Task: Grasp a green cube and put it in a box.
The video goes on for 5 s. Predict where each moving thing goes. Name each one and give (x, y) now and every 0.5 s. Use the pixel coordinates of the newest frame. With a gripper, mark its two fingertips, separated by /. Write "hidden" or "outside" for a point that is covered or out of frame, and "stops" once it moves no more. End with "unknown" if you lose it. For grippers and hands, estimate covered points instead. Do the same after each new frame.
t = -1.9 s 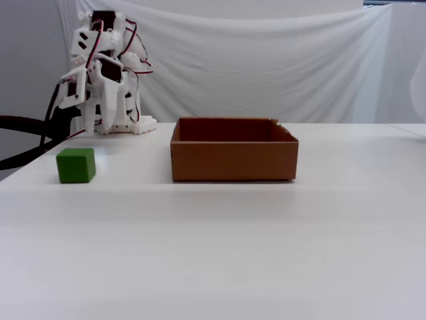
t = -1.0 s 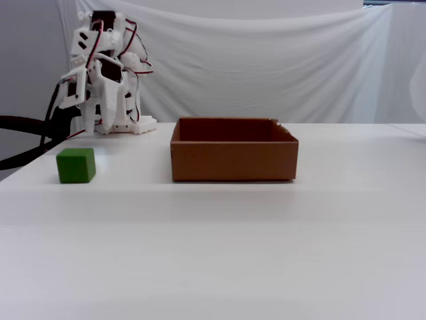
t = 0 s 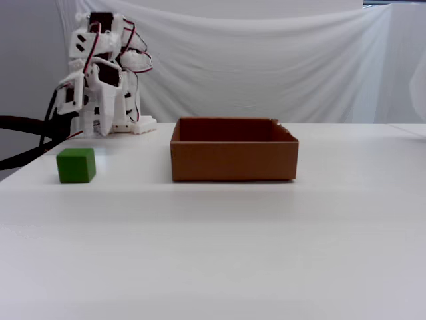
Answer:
green cube: (76, 165) (76, 165) (76, 165) (76, 165) (76, 165) (74, 165) (73, 166) (72, 166) (70, 166) (69, 163) (79, 148)
gripper: (89, 139)/(104, 135) (77, 130)/(100, 125) (80, 134)/(112, 129) (74, 138)/(109, 136) (67, 142)/(107, 143) (58, 152)/(99, 153) (51, 160)/(94, 162) (50, 163)/(93, 165) (53, 164)/(91, 166) (55, 161)/(89, 163) (65, 143)/(97, 146)

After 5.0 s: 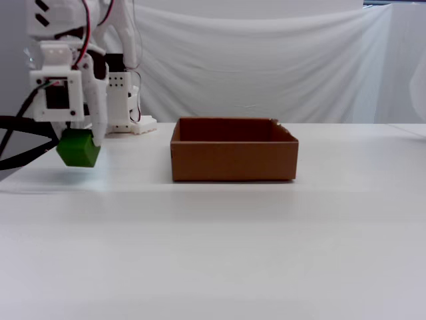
green cube: (79, 148) (144, 103) (204, 104) (226, 123) (227, 133) (228, 141) stops
gripper: (65, 143)/(97, 146) (129, 100)/(162, 99) (188, 103)/(219, 102) (207, 116)/(238, 116) (201, 115)/(236, 114) (188, 115)/(223, 113) (142, 124)/(168, 121) (96, 133)/(114, 128) (88, 135)/(104, 130) stops

